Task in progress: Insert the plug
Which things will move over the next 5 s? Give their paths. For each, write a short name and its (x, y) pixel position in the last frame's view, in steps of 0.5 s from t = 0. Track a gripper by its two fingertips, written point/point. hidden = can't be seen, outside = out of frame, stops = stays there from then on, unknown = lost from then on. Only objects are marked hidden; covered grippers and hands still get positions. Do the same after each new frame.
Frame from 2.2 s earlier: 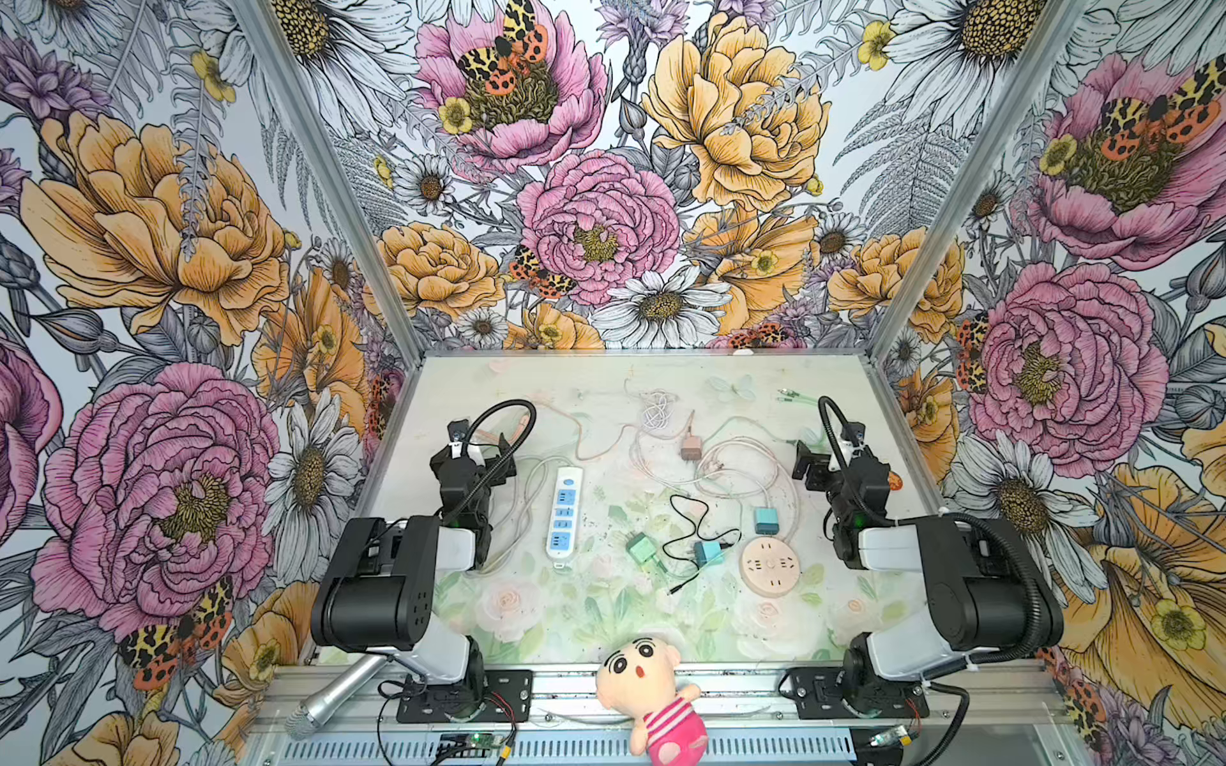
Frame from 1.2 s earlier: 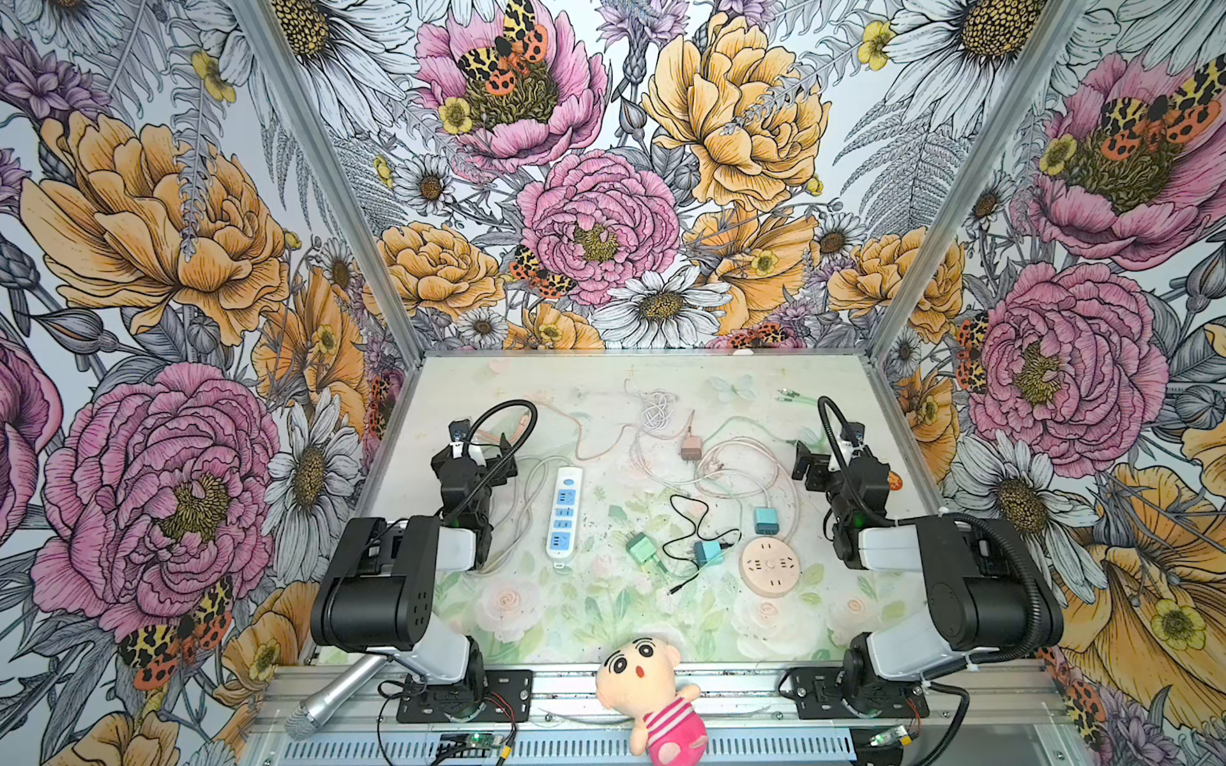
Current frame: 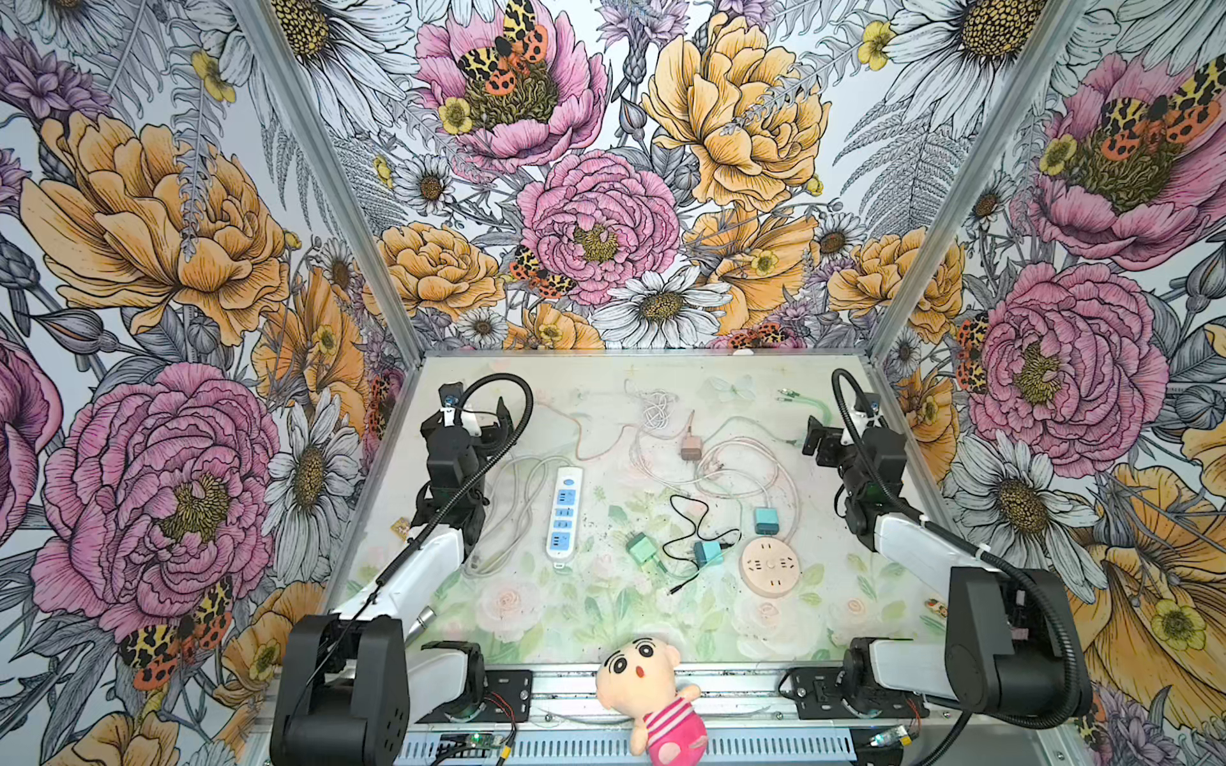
left gripper: (504, 416)/(508, 437) (525, 402)/(529, 429) (556, 400)/(556, 427) (615, 409)/(612, 435) (662, 419)/(657, 446) (690, 434)/(684, 459) (699, 438)/(694, 462) (704, 438)/(700, 462) (703, 440)/(700, 460) (700, 442)/(695, 460) (649, 418)/(641, 437)
right gripper: (810, 425)/(806, 450) (808, 400)/(805, 425) (784, 398)/(784, 425) (777, 406)/(777, 432) (774, 411)/(774, 438) (774, 415)/(774, 442) (774, 417)/(774, 443) (774, 417)/(774, 444) (772, 419)/(772, 446) (770, 418)/(770, 445) (753, 416)/(756, 440)

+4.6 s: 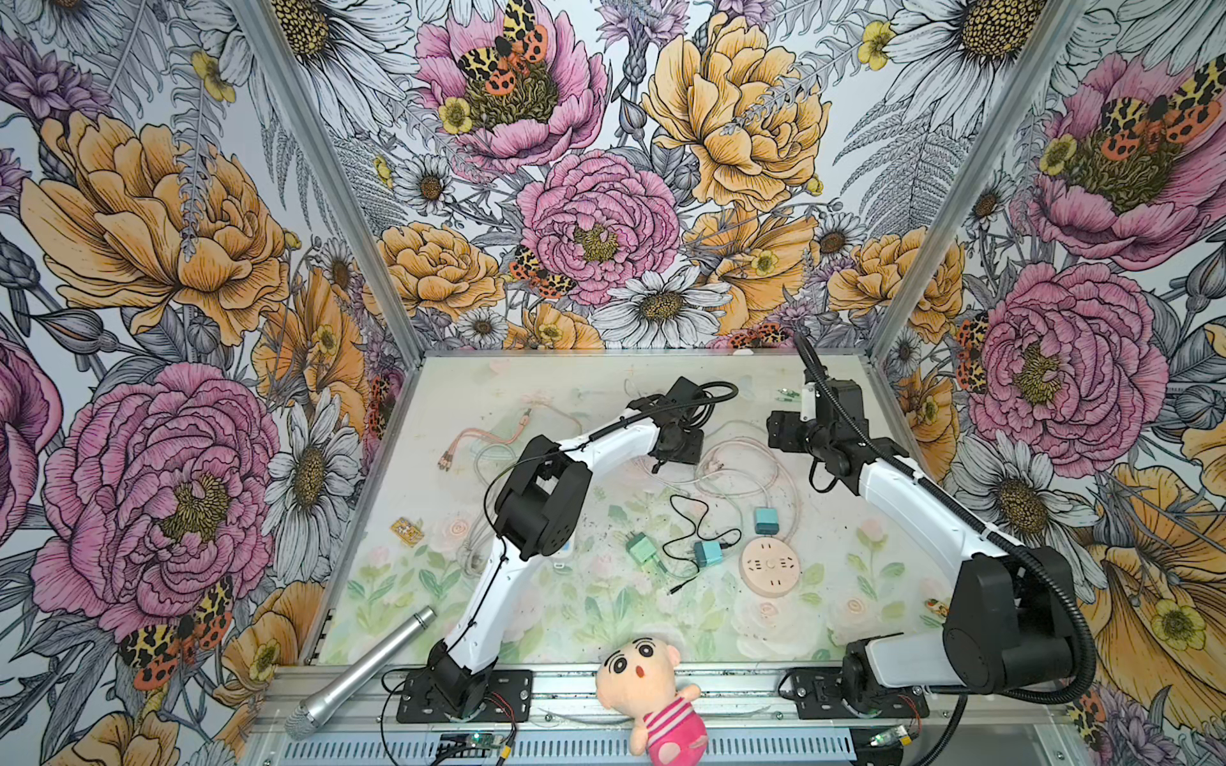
pink charger plug: hidden hidden hidden hidden hidden hidden hidden hidden (647, 456) (631, 465) (617, 470)
left gripper: (699, 442)/(693, 460) (636, 412)/(628, 431) (630, 438)/(620, 456) (629, 458)/(617, 476) (636, 463)/(622, 480) (642, 465)/(626, 481) (642, 465)/(625, 482) (643, 465)/(623, 487) (616, 457)/(600, 484) (586, 449)/(580, 472) (578, 439)/(576, 460)
right gripper: (770, 417)/(770, 444) (749, 416)/(753, 439) (696, 421)/(700, 439) (653, 429)/(657, 443) (638, 438)/(643, 451) (630, 443)/(636, 456) (630, 448)/(636, 460) (630, 452)/(636, 464) (642, 448)/(647, 460) (627, 455)/(634, 467) (613, 461)/(621, 472)

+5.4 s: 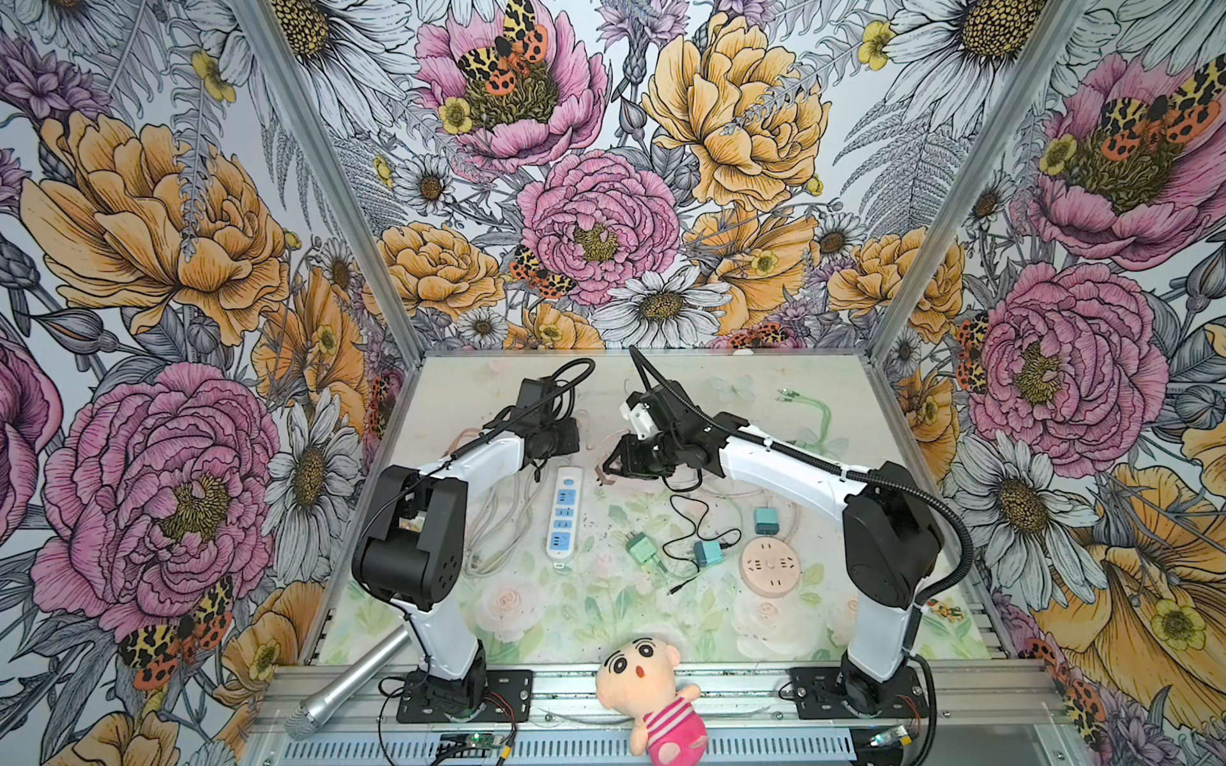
left gripper: (577, 429)/(575, 450) (541, 418)/(542, 441) (543, 451)/(544, 473) (553, 487)/(552, 509) (560, 506)/(558, 528) (562, 510)/(561, 532) (542, 497)/(544, 520) (526, 483)/(531, 506) (522, 472)/(527, 494) stops
right gripper: (603, 463)/(611, 475) (573, 481)/(579, 493) (564, 500)/(569, 514) (567, 507)/(574, 523) (570, 509)/(578, 524) (578, 512)/(585, 527) (582, 517)/(590, 532) (581, 522)/(589, 537) stops

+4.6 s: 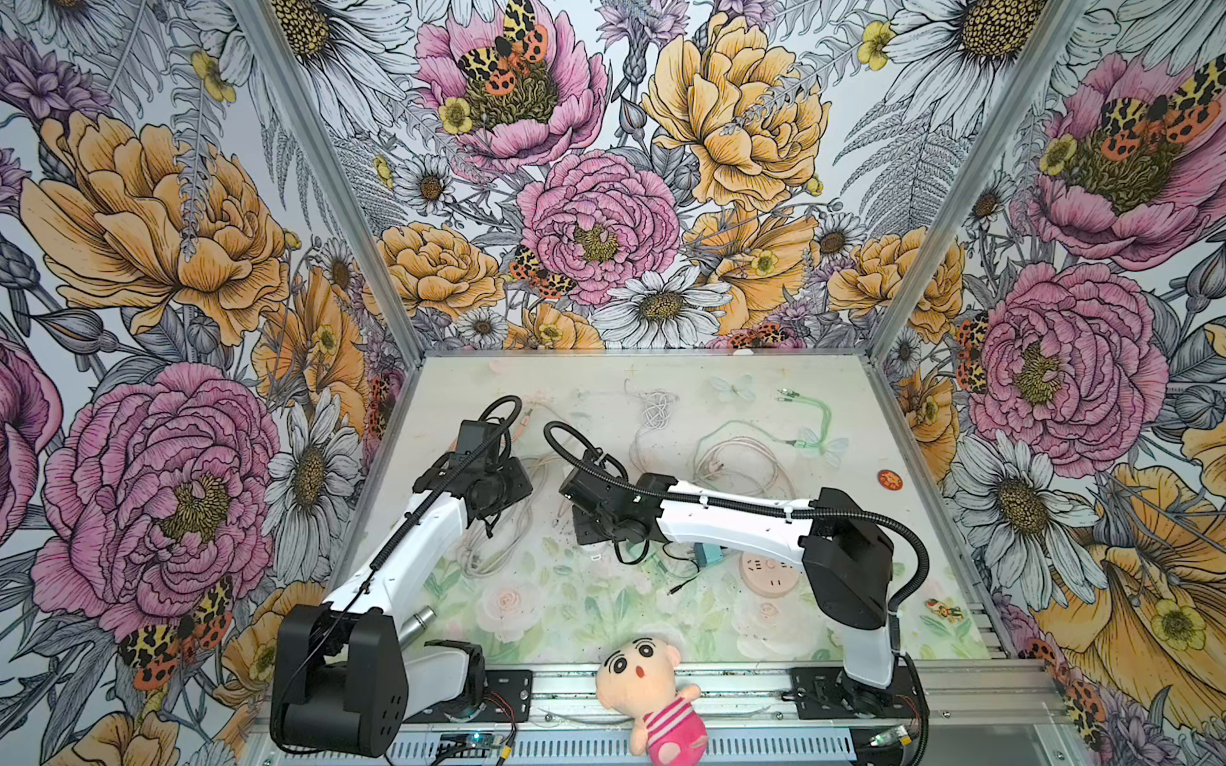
right gripper: (577, 525)/(586, 540) (577, 525)/(586, 540) (577, 525)/(586, 540) (577, 526)/(586, 542) (575, 529)/(585, 543) (573, 531)/(585, 545) (573, 531)/(584, 545) (573, 532)/(585, 546) (573, 535)/(587, 549) (575, 543)/(592, 559) (606, 549)/(622, 575)

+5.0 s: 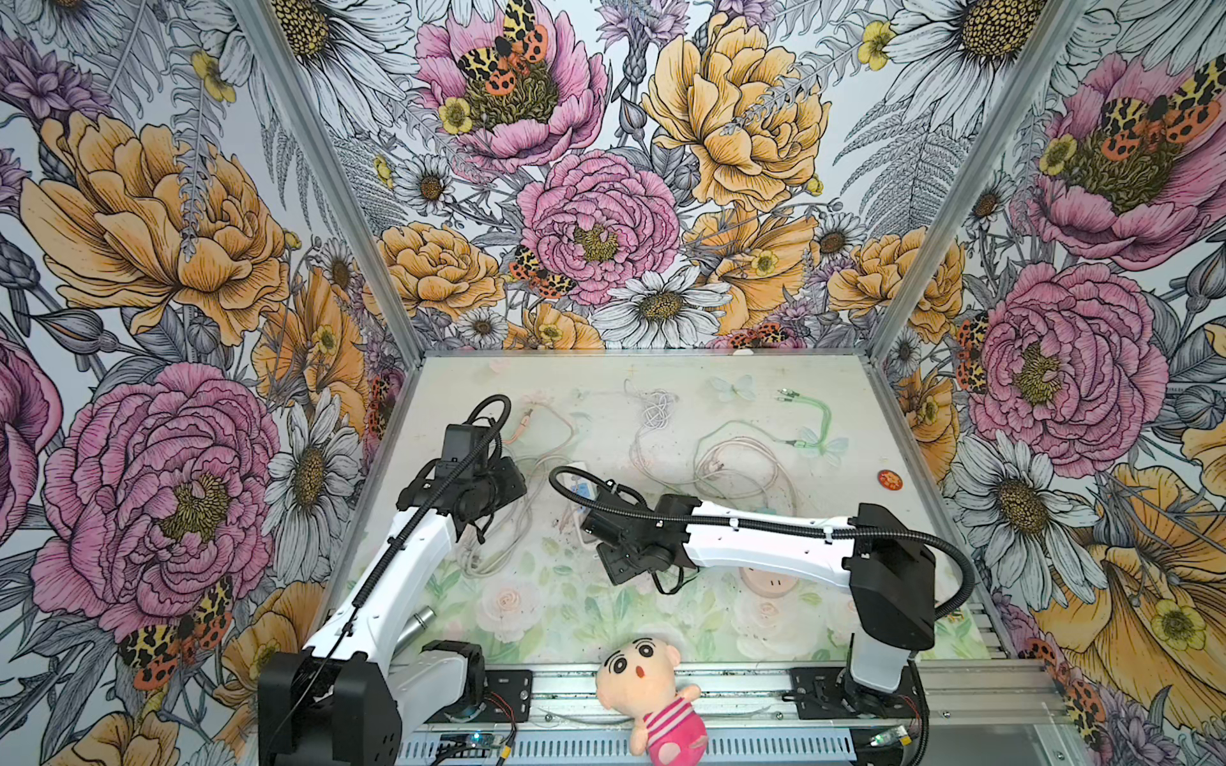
left gripper: (515, 469)/(521, 492) (552, 471)/(554, 498) (641, 487)/(638, 511) (641, 499)/(637, 522) (624, 508)/(620, 529) (611, 515)/(607, 534) (611, 517)/(607, 536) (611, 519)/(607, 538) (645, 513)/(638, 531) (634, 521)/(624, 534) (602, 532)/(590, 541)
right gripper: (600, 553)/(617, 578) (697, 492)/(703, 521) (748, 457)/(749, 486) (756, 453)/(756, 481) (753, 454)/(753, 482) stops

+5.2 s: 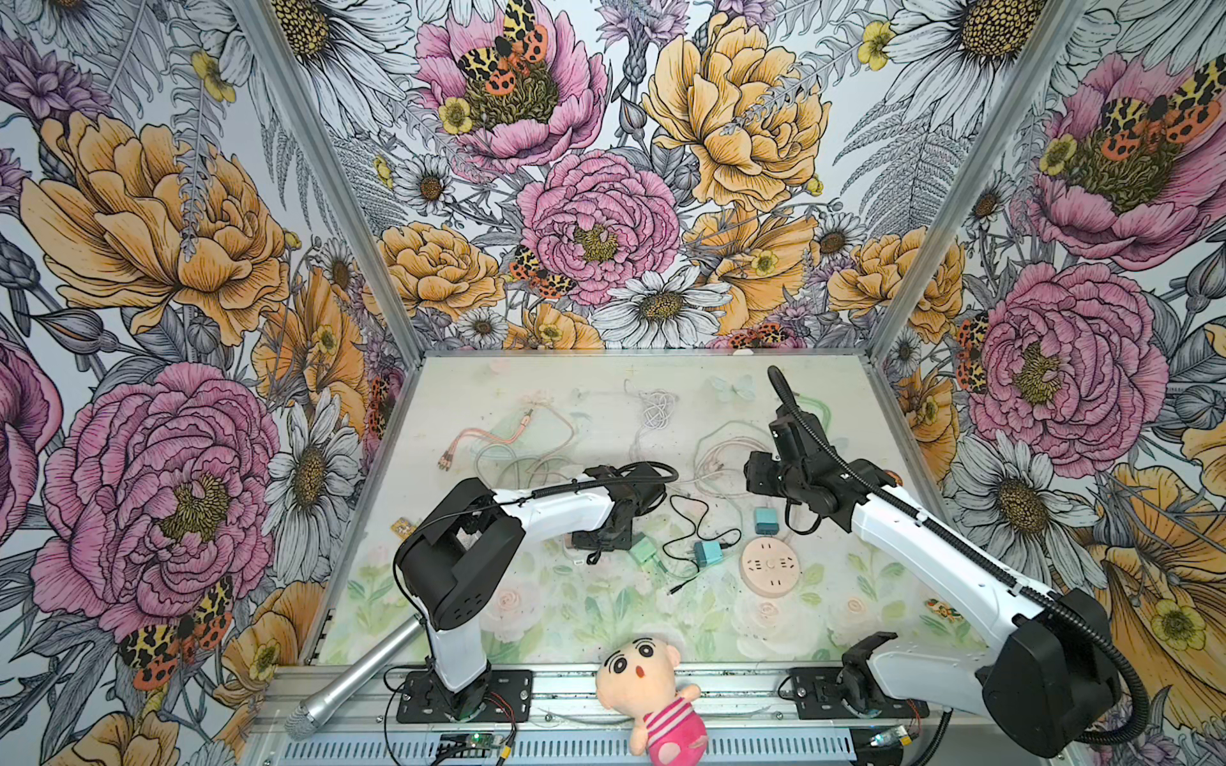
green multi-head cable: (799, 421) (799, 421) (799, 421) (799, 421) (799, 421) (799, 421) (799, 421) (799, 421) (799, 421) (785, 423) (767, 424)
left gripper: (590, 536)/(579, 544) (598, 529)/(584, 536) (676, 458)/(667, 473) (692, 439)/(682, 452) (670, 469)/(659, 481) (649, 487)/(638, 499) (634, 482)/(622, 494) (631, 481)/(619, 492) (629, 478)/(617, 489) (622, 475)/(611, 486) (614, 474)/(603, 484)
right gripper: (747, 460)/(747, 488) (745, 462)/(747, 490) (784, 437)/(776, 462) (799, 429)/(791, 452) (789, 431)/(782, 454) (751, 432)/(746, 455) (742, 411)/(742, 430) (775, 426)/(791, 447) (783, 435)/(799, 452) (779, 435)/(794, 451) (774, 433)/(788, 449)

